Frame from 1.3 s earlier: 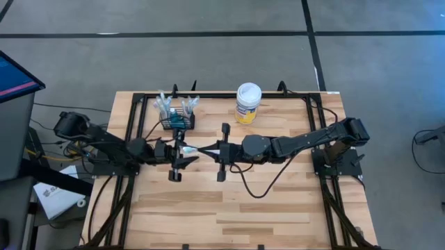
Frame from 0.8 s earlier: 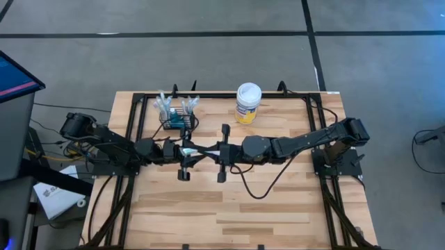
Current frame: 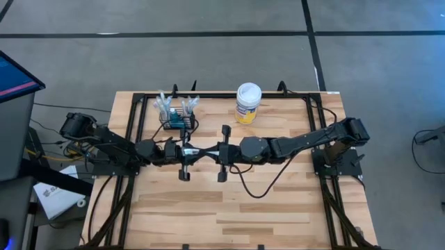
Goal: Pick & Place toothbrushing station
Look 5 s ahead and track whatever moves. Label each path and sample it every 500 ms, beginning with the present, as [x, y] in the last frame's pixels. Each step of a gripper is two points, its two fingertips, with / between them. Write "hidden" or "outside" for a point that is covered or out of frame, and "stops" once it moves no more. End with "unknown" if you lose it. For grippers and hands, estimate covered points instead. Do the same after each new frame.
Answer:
plastic-wrapped toothbrush: [201, 152] [196, 146] [192, 141] [187, 135] [182, 122] [179, 117] [180, 116] [182, 115] [184, 113] stops
robot's left gripper: [208, 151]/[208, 151] [208, 151]/[208, 151] [202, 147]/[202, 148] [190, 133]/[190, 134] [184, 120]/[184, 120] [181, 115]/[181, 115] [181, 112]/[181, 112] [184, 113]/[184, 114] [184, 115]/[185, 115] [187, 117]/[188, 117] [185, 116]/[188, 118]
robot's right gripper: [200, 152]/[200, 152] [201, 153]/[202, 150] [205, 151]/[206, 143] [215, 150]/[216, 144] [218, 155]/[219, 149] [225, 156]/[226, 150] [227, 157]/[229, 150] [227, 157]/[229, 150] [227, 157]/[229, 150] [229, 157]/[230, 151] [230, 154]/[231, 148]

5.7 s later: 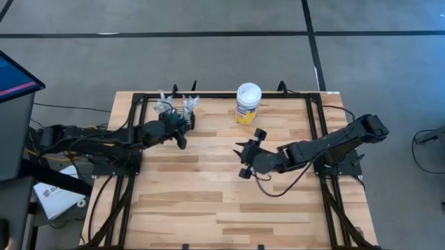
robot's left gripper: [187, 122]/[190, 125] [190, 138]/[192, 143] [187, 144]/[188, 150] [183, 146]/[183, 152] [172, 147]/[171, 153] [173, 151]/[172, 157] [173, 148]/[173, 154] [172, 150]/[172, 155] [176, 153]/[175, 158] [177, 154]/[177, 160] [171, 149]/[170, 154]
robot's right gripper: [233, 150]/[235, 145] [247, 150]/[248, 146] [259, 149]/[260, 145] [269, 146]/[270, 142] [278, 141]/[278, 138] [283, 139]/[284, 135] [285, 133]/[286, 130] [284, 139]/[285, 136] stops

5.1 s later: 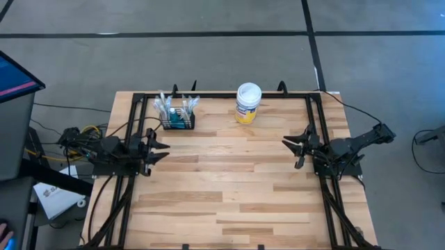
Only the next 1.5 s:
robot's left gripper: [170, 147]/[170, 153] [170, 134]/[171, 139] [170, 133]/[171, 138] [172, 137]/[173, 142]

